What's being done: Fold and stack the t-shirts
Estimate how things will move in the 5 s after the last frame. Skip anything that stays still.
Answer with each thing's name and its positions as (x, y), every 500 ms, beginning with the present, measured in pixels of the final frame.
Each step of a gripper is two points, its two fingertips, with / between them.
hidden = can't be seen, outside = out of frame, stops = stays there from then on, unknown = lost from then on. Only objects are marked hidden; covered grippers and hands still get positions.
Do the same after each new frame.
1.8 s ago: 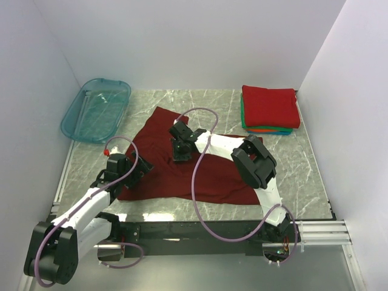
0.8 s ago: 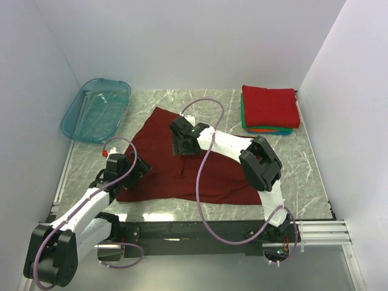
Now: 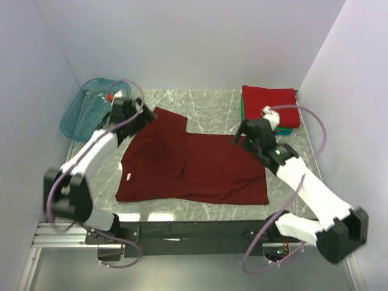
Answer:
robot's left gripper: (140, 128)/(155, 116) (151, 107)/(167, 100) (150, 111)/(163, 109) (153, 111)/(159, 110) (161, 111)/(161, 111) (158, 112)/(158, 112) (160, 111)/(160, 111) (161, 117)/(161, 117) (161, 118)/(161, 118) (160, 117)/(160, 117) (160, 120)/(160, 120)
robot's right gripper: (235, 137)/(253, 144) (249, 147)/(268, 155) (248, 150)/(267, 158) (247, 151)/(266, 159) (247, 151)/(267, 159) (248, 151)/(267, 159) (254, 143)/(272, 152) (252, 142)/(266, 149) (253, 136)/(265, 141) (256, 139)/(261, 141) (257, 139)/(257, 139)

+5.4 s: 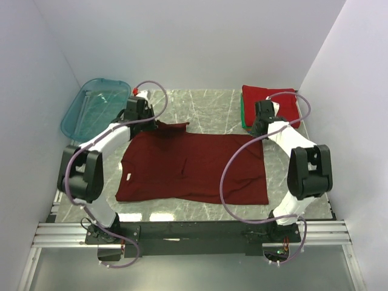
maroon t-shirt: (189, 166) (190, 169) (192, 173) (192, 175) stops
robot's left gripper: (157, 125)/(157, 125) (152, 138)/(152, 138) (140, 142)/(140, 142) (136, 156)/(136, 156) (138, 177)/(138, 177) (124, 189)/(138, 173) (138, 172)/(153, 159) stops
robot's right gripper: (257, 136)/(257, 136) (261, 143)/(261, 143) (264, 147)/(264, 147) (265, 148)/(265, 148) (265, 152)/(265, 152) (262, 158)/(276, 163) (218, 159)/(234, 160) (167, 189)/(180, 186) (168, 189)/(180, 186) (173, 187)/(176, 187) (177, 186)/(178, 186)

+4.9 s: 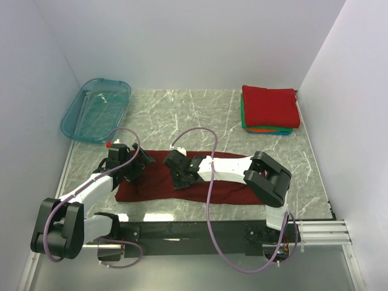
maroon t-shirt: (192, 176) (192, 176) (190, 177) (192, 175) (194, 169) (195, 161) (199, 155) stops
robot's left gripper: (141, 172)/(154, 160) (139, 172)/(152, 160) (134, 174)/(148, 162) (144, 172)/(157, 160) (161, 139)/(174, 128) (197, 114)/(208, 105) (205, 107)/(214, 100) (189, 108)/(202, 104) (167, 195)/(181, 190) (167, 206)/(178, 201) (172, 209)/(178, 207)
robot's right gripper: (176, 186)/(176, 186) (179, 185)/(181, 184) (181, 176)/(200, 174) (218, 160)/(236, 164) (215, 169)/(232, 172) (191, 210)/(208, 205) (192, 190)/(209, 184) (212, 188)/(230, 185) (214, 206)/(230, 204) (204, 201)/(217, 197) (201, 196)/(210, 194)

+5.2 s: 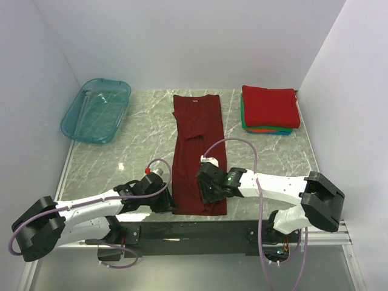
robot's right gripper: (203, 200)/(211, 198) (206, 206)/(212, 203) (210, 206)/(211, 206) (206, 204)/(207, 204) (196, 207)/(201, 205) (199, 204)/(206, 201) (214, 211)/(222, 209) (216, 212)/(219, 211) (222, 218)/(224, 218) (222, 217)/(227, 216) (198, 209)/(205, 204)

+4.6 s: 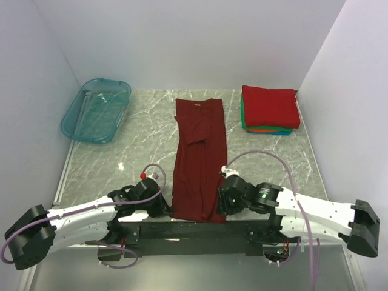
robot's right gripper: (216, 212)/(223, 211) (198, 213)/(204, 208) (207, 212)/(207, 212) (198, 212)/(199, 211) (192, 214)/(199, 207) (211, 222)/(217, 217) (214, 218)/(217, 216) (217, 217)/(217, 217) (225, 221)/(226, 221) (220, 218)/(230, 215) (225, 220)/(229, 220)

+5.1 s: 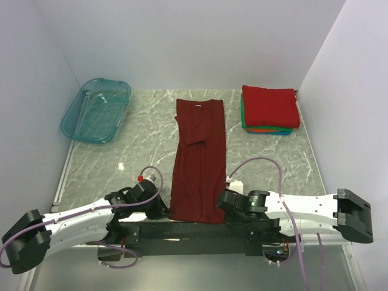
maroon t-shirt: (199, 162) (199, 162) (200, 156) (200, 143) (200, 140) stops
robot's left gripper: (171, 214)/(171, 214) (169, 215)/(169, 215) (178, 192)/(178, 192) (179, 153)/(179, 153) (181, 141)/(181, 141) (181, 140)/(181, 140) (170, 141)/(186, 134) (164, 158)/(180, 150) (168, 170)/(177, 164) (173, 170)/(174, 170) (174, 171)/(174, 171)
robot's right gripper: (226, 220)/(228, 220) (223, 222)/(223, 222) (222, 194)/(222, 194) (225, 158)/(225, 158) (228, 148)/(228, 148) (225, 146)/(225, 146) (217, 140)/(230, 143) (223, 154)/(239, 159) (224, 169)/(239, 174) (223, 170)/(237, 175) (220, 174)/(233, 176)

